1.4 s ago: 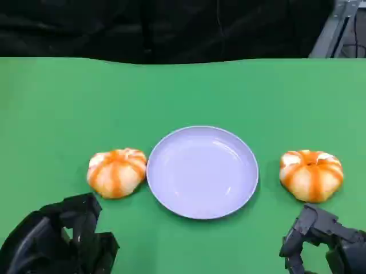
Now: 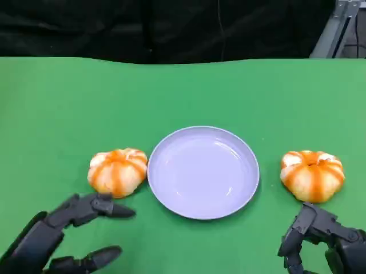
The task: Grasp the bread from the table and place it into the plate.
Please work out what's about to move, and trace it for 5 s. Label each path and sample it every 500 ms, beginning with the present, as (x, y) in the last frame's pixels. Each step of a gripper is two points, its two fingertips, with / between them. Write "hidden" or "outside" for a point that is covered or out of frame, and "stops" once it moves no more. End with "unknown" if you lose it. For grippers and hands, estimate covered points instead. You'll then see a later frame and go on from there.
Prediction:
orange striped bread bun: (117, 172) (117, 172) (118, 172) (120, 168) (121, 166) (119, 166) (117, 163) (104, 148) (139, 130) (168, 135) (193, 153)
left gripper: (121, 250)/(135, 213) (136, 241)/(148, 159) (131, 203)/(135, 134) (127, 186)/(121, 133) (135, 187)/(128, 144) (135, 184)/(128, 151) (130, 175)/(131, 151) (131, 156)/(125, 145) (168, 128)/(159, 123) (195, 138)/(188, 132) (216, 163)/(212, 154)

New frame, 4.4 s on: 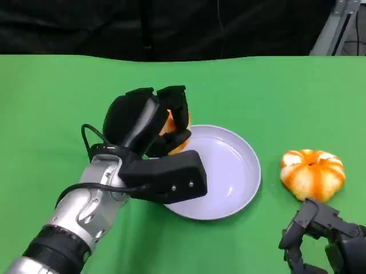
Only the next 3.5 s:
orange striped bread bun: (163, 131) (188, 150) (211, 163) (221, 158) (218, 160) stops
left gripper: (190, 132)/(183, 128) (212, 158)/(207, 149) (226, 179)/(227, 159) (215, 176)/(229, 124) (217, 166)/(216, 106) (173, 182)/(177, 142) (119, 259)/(110, 238) (103, 273)/(91, 259)

